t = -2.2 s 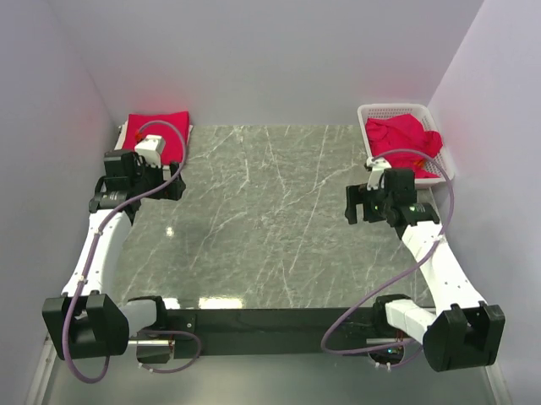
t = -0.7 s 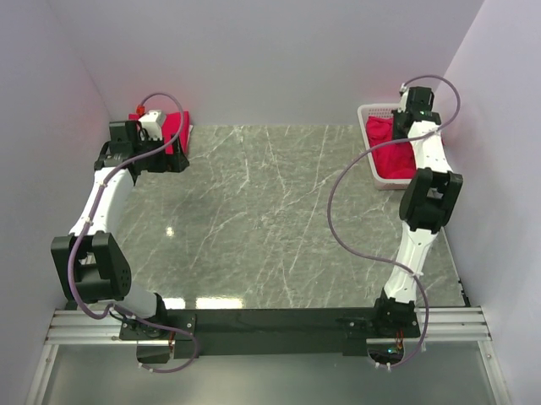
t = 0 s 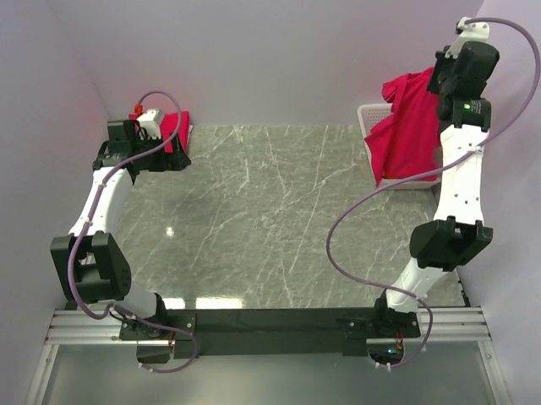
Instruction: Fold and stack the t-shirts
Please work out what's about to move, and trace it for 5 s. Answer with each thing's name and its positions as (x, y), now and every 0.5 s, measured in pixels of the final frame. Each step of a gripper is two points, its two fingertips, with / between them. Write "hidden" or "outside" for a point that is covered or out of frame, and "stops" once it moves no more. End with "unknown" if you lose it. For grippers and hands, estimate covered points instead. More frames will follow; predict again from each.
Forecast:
red t-shirt: (410, 128) (402, 98) (349, 147) (298, 204) (266, 236) (264, 222) (262, 205) stops
robot's left gripper: (165, 161)/(189, 161) (158, 155)/(181, 152) (153, 146)/(177, 147) (190, 185)/(206, 195) (198, 228)/(209, 235) (194, 217)/(194, 217) (181, 206)/(191, 208) (185, 206)/(197, 210) (186, 210)/(197, 215) (187, 209)/(198, 215) (193, 219)/(201, 230)
robot's right gripper: (438, 72)/(438, 72) (431, 31)/(431, 31) (336, 108)/(338, 107) (310, 219)/(323, 215) (301, 256)/(315, 248) (314, 215)/(314, 215) (308, 226)/(319, 218) (299, 262)/(308, 252) (295, 264)/(303, 253) (293, 268)/(300, 258) (303, 257)/(303, 257)

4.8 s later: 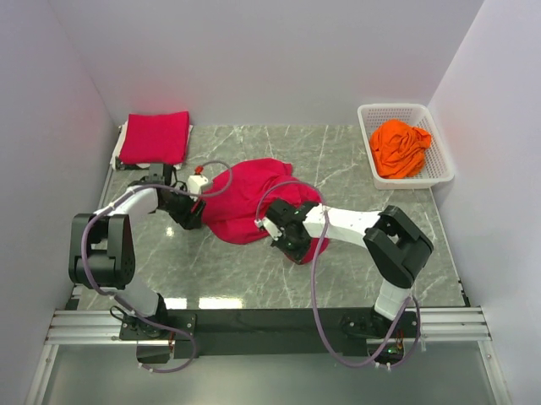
red t-shirt: (262, 205) (260, 202) (260, 180) (273, 158) (267, 129) (271, 125) (259, 139) (266, 31) (252, 139) (262, 190) (263, 205)
robot's left gripper: (192, 216)/(201, 226) (194, 218)/(195, 218) (163, 143)/(163, 143) (148, 105)/(148, 105) (131, 70)/(131, 70) (126, 61)/(126, 61) (157, 61)/(157, 61) outside (172, 162)/(172, 162) (176, 239)/(176, 239) (166, 253)/(166, 259)
robot's right gripper: (298, 261)/(298, 261) (321, 233)/(321, 233) (373, 151)/(373, 151) (404, 90)/(404, 90) (434, 54)/(434, 54) (457, 40)/(457, 40) (391, 36)/(391, 36) outside (361, 160)/(361, 160) (359, 241)/(359, 241) (352, 273)/(353, 257)

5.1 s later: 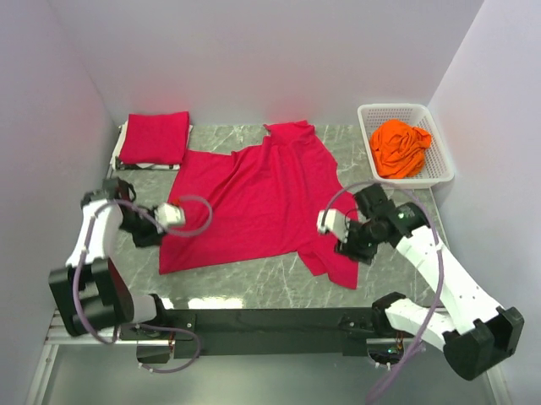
red t-shirt: (264, 208) (264, 208) (264, 208) (264, 208) (264, 208) (264, 213) (264, 226) (262, 228) stops
robot's left gripper: (161, 238)/(162, 245) (168, 213)/(171, 219) (167, 209)/(171, 215) (167, 209)/(171, 216) (176, 210)/(180, 216) (177, 221)/(180, 225) (159, 243)/(161, 245) (161, 194)/(165, 196) (177, 184)/(181, 185) (174, 197)/(177, 198) (164, 188)/(171, 190)
robot's right gripper: (352, 261)/(354, 246) (321, 272)/(321, 266) (314, 282)/(316, 275) (305, 298)/(305, 298) (314, 239)/(316, 237) (333, 244)/(334, 243) (330, 263)/(332, 260) (334, 189)/(336, 188) (329, 177)/(330, 177) (336, 193)/(337, 193) (335, 167)/(345, 164)

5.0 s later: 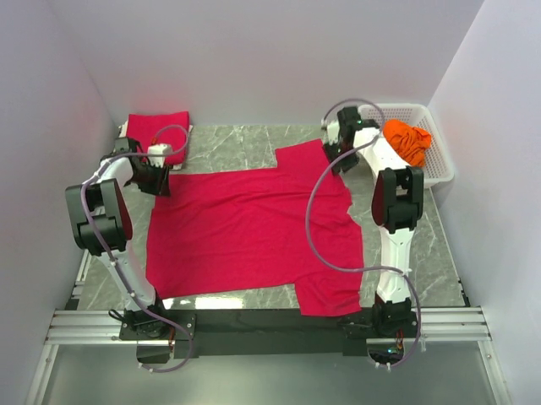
robot's left gripper: (164, 194)/(171, 195) (162, 175)/(170, 176) (161, 176)/(169, 177) (160, 177)/(169, 178) (158, 174)/(168, 175) (158, 172)/(167, 173) (160, 170)/(164, 170) (163, 170)/(163, 170) (164, 164)/(164, 164) stops
robot's right gripper: (334, 176)/(343, 173) (331, 167)/(342, 164) (326, 163)/(337, 161) (327, 160)/(329, 160) (326, 160)/(326, 160) (325, 159)/(325, 159) (325, 158)/(325, 158) (327, 155)/(327, 155) (332, 149)/(332, 149) (324, 154)/(335, 153) (323, 156)/(329, 156)

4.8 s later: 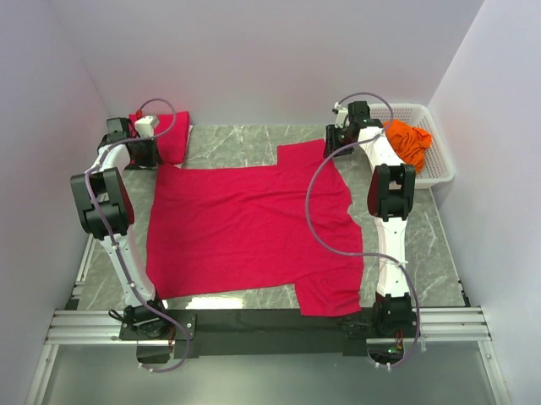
red t-shirt: (259, 228) (259, 228) (259, 226) (258, 225) (257, 230) (258, 238) stops
robot's left gripper: (163, 162)/(163, 162) (163, 163)/(163, 163) (162, 161)/(162, 161) (159, 158)/(159, 158) (149, 167)/(149, 167) (152, 198)/(152, 198) (156, 212)/(156, 212) (151, 193)/(151, 193) (154, 211)/(155, 211) (147, 190)/(157, 198) (149, 187)/(159, 195)
robot's right gripper: (323, 156)/(331, 156) (324, 155)/(324, 155) (332, 147)/(332, 147) (333, 142)/(333, 142) (340, 154)/(340, 154) (340, 179)/(340, 179) (339, 197)/(339, 197) (341, 183)/(341, 183) (342, 200)/(345, 198) (339, 167)/(347, 164) (331, 179)/(339, 178)

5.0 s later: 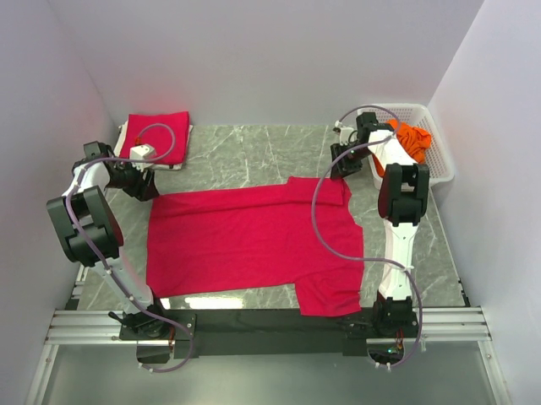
robot's left gripper: (149, 187)/(159, 195) (149, 187)/(160, 194) (149, 187)/(160, 194) (149, 187)/(159, 194) (149, 186)/(159, 193) (151, 191)/(161, 199) (151, 191)/(161, 199) (151, 191)/(161, 199) (151, 190)/(161, 198) (151, 190)/(161, 197) (163, 195)/(171, 199)
robot's right gripper: (331, 179)/(338, 178) (332, 178)/(337, 177) (336, 178)/(340, 178) (337, 178)/(337, 178) (338, 214)/(338, 214) (342, 232)/(343, 229) (315, 204)/(323, 200) (304, 206)/(310, 203) (304, 204)/(304, 204) (292, 243)/(294, 241) (322, 201)/(322, 201)

